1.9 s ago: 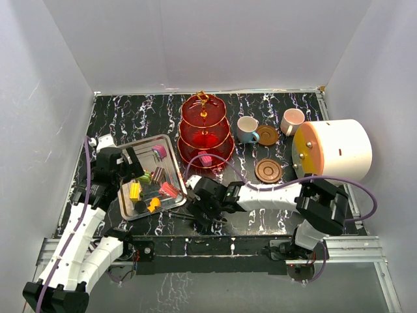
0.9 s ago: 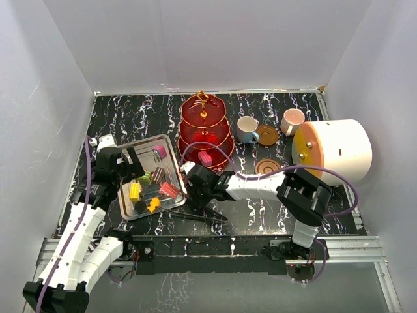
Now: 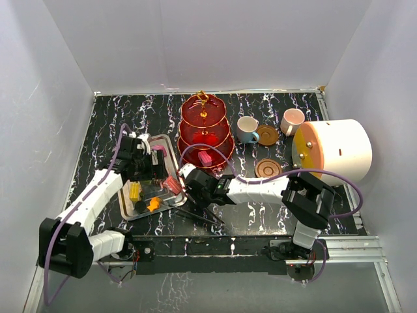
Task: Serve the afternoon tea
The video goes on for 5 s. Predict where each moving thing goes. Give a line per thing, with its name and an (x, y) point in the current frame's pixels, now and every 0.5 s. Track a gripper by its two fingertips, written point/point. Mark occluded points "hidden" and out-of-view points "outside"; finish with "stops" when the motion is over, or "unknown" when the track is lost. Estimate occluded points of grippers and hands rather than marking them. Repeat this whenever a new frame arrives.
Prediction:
steel serving tray: (150, 177) (154, 180) (157, 183) (160, 184) stops
metal tongs: (195, 210) (201, 218) (208, 225) (216, 225) (220, 225) (223, 225) (225, 225) (231, 226) (240, 226) (224, 228) (221, 229)
red cake slice: (173, 185) (174, 191) (176, 196) (188, 197) (191, 195) (193, 194) hidden hidden hidden hidden hidden
purple cake slice: (159, 152) (162, 155) (166, 157) (167, 156) stops
yellow cake block: (135, 191) (139, 195) (143, 198) (150, 199) (150, 199) (150, 199) (150, 199) (150, 199) (150, 199) (150, 199) (154, 201)
green striped cake: (144, 177) (146, 180) (149, 183) (154, 183) (154, 183) (154, 183) (154, 183) (154, 183) (154, 183) (154, 183) (158, 184)
chocolate layered cake: (158, 175) (161, 178) (165, 181) (171, 181) (171, 181) (171, 181) (171, 181) (171, 181) (171, 181) (171, 181) (175, 182)
black round cookie: (140, 207) (144, 210) (148, 214) (157, 214) (157, 214) (157, 214) (157, 214) (157, 214) (157, 214) (157, 214) (160, 215)
orange fish-shaped pastry: (154, 204) (157, 208) (162, 211) (170, 210) (170, 210) (170, 210) (170, 210) (170, 210) (170, 210) (170, 210) (175, 212)
robot's left gripper: (147, 178)/(167, 176) (139, 172)/(161, 169) (137, 173)/(159, 169) (134, 174)/(156, 170) stops
robot's right gripper: (198, 202)/(199, 200) (199, 208)/(200, 207) (211, 215)/(212, 213) (226, 210)/(227, 208) (230, 210)/(231, 208) (235, 211)/(236, 209) (226, 213)/(228, 212) (234, 215)/(235, 213) (246, 216)/(248, 214) (244, 209)/(246, 208) (232, 218)/(233, 217)

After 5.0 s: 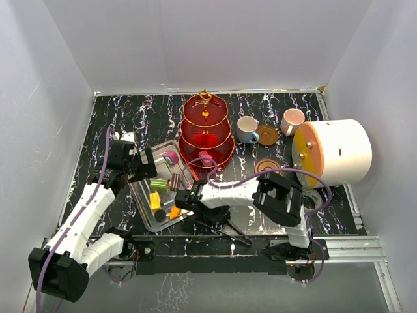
metal tongs: (220, 230) (232, 219) (244, 209) (244, 208) (242, 207) (246, 203) (244, 200) (242, 199) (247, 197) (252, 191) (246, 191)
robot's right gripper: (228, 218)/(230, 217) (246, 209)/(248, 207) (253, 201)/(255, 200) (241, 202)/(262, 197) (240, 212)/(264, 209) (244, 212)/(260, 211) (235, 206)/(257, 207) (237, 208)/(257, 207) (244, 206)/(255, 205) (249, 197)/(259, 197) (250, 192)/(260, 193)

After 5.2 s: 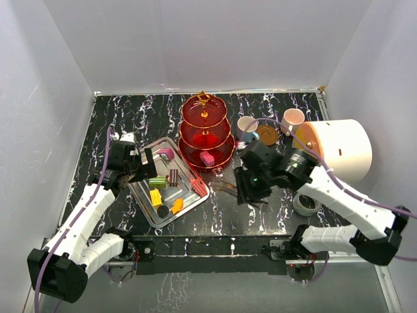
metal tongs: (238, 193) (222, 192) (206, 191) (204, 195) (205, 197) (210, 198) (214, 199) (216, 197) (218, 191) (218, 176) (234, 168)
red cake slice: (199, 187) hidden hidden hidden hidden hidden hidden hidden hidden hidden (221, 154)
robot's right gripper: (239, 202)/(248, 200) (208, 205)/(217, 199) (208, 203)/(216, 197) (209, 204)/(217, 197) (210, 204)/(218, 197) (217, 206)/(224, 199) (220, 206)/(227, 199) (223, 206)/(230, 198) (226, 202)/(233, 195) (221, 185)/(228, 180) (235, 177)/(243, 174)

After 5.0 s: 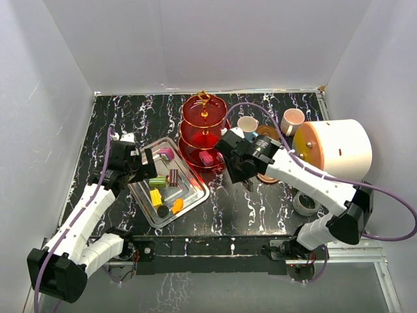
metal tongs: (235, 168) (233, 157) (230, 157) (236, 167) (201, 169) (178, 168) (178, 166) (181, 164) (180, 161) (188, 155) (206, 150)
purple cake slice: (166, 154) (166, 154) (166, 154) (166, 154) hidden hidden hidden hidden (163, 157) (168, 151) (177, 140)
robot's left gripper: (131, 176)/(154, 171) (130, 175)/(153, 170) (130, 175)/(153, 170) (130, 175)/(153, 170) (122, 175)/(146, 168) (108, 177)/(132, 166) (107, 178)/(131, 166) stops
robot's right gripper: (236, 178)/(244, 175) (232, 166)/(240, 164) (228, 168)/(240, 164) (235, 175)/(245, 171) (201, 190)/(211, 183) (183, 173)/(190, 165) (181, 168)/(187, 161) (184, 169)/(189, 163) (182, 168)/(187, 164) (186, 163)/(192, 160) (202, 158)/(208, 157)

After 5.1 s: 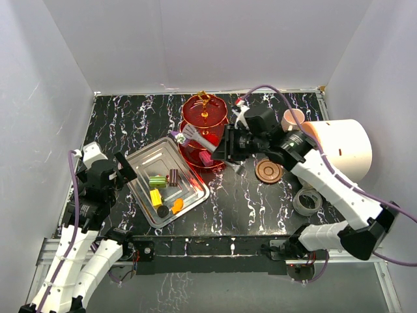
metal tongs: (211, 148) (225, 153) (233, 151) (238, 143) (240, 138) (251, 140) (257, 158) (239, 180) (206, 200) (185, 200) (178, 201)
purple cake slice: (179, 138) (196, 143) (205, 142) (212, 134) stops
robot's left gripper: (105, 178)/(129, 166) (105, 178)/(129, 166) (106, 178)/(130, 166) (106, 178)/(130, 166) (106, 178)/(130, 166) (107, 178)/(131, 166) (108, 178)/(132, 167) (112, 175)/(137, 166) (111, 171)/(136, 163) (106, 174)/(130, 163) (105, 175)/(130, 164)
robot's right gripper: (211, 156)/(217, 156) (225, 161)/(230, 161) (231, 158)/(236, 160) (238, 148)/(242, 150) (236, 139)/(244, 142) (247, 142)/(256, 144) (257, 165)/(265, 165) (249, 182)/(255, 181) (211, 207)/(219, 202) (184, 207)/(192, 203) (182, 207)/(190, 203)

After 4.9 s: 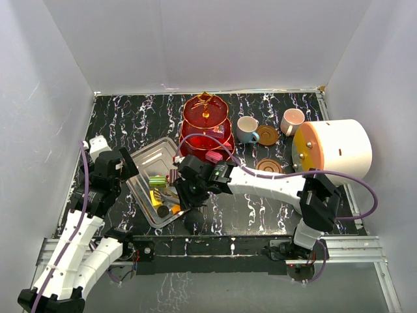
metal tongs: (179, 200) (177, 202) (171, 205) (174, 198) (189, 164) (210, 151) (210, 149) (208, 147) (206, 154) (204, 166) (202, 178)
yellow cake block: (156, 197) (156, 197) (147, 201) (150, 189) (170, 144) (195, 132) (195, 131) stops
robot's right gripper: (182, 208)/(190, 204) (180, 210)/(187, 207) (176, 212)/(182, 210) (176, 208)/(182, 206) (189, 168)/(196, 166) (211, 159)/(218, 157) (208, 153)/(215, 151) (205, 152)/(214, 149) (209, 159)/(218, 157) (206, 175)/(214, 172) (204, 182)/(212, 179)

